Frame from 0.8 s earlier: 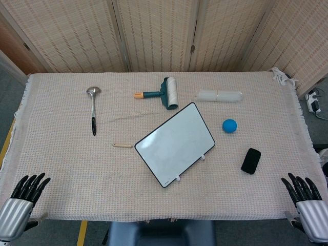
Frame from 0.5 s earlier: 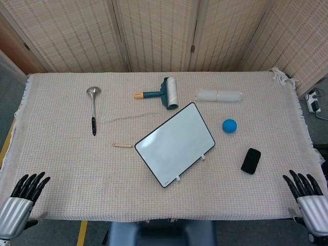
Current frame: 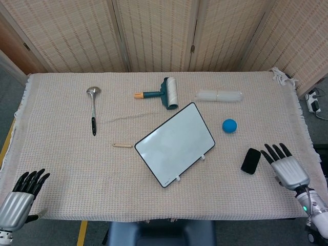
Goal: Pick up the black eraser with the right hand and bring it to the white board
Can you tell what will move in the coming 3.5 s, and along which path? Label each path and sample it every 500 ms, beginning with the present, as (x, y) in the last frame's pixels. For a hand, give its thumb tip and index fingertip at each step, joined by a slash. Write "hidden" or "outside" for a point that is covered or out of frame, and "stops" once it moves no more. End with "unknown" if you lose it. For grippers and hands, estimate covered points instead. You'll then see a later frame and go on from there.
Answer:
black eraser: (251, 161) (251, 161) (251, 161) (253, 166) (252, 163) (220, 152) (201, 144) (186, 138)
left robot hand: (47, 210)/(49, 174) (44, 207)/(45, 171) (43, 206)/(43, 170) (43, 206)/(43, 170) (43, 206)/(43, 170) (46, 207)/(46, 170) (43, 207)/(43, 170) (41, 208)/(40, 171)
right robot hand: (276, 177)/(261, 151) (255, 166)/(243, 146) (255, 168)/(244, 152) (256, 170)/(246, 155) (256, 168)/(246, 152) (227, 158)/(218, 141) (208, 151)/(200, 130) (193, 145)/(185, 120)

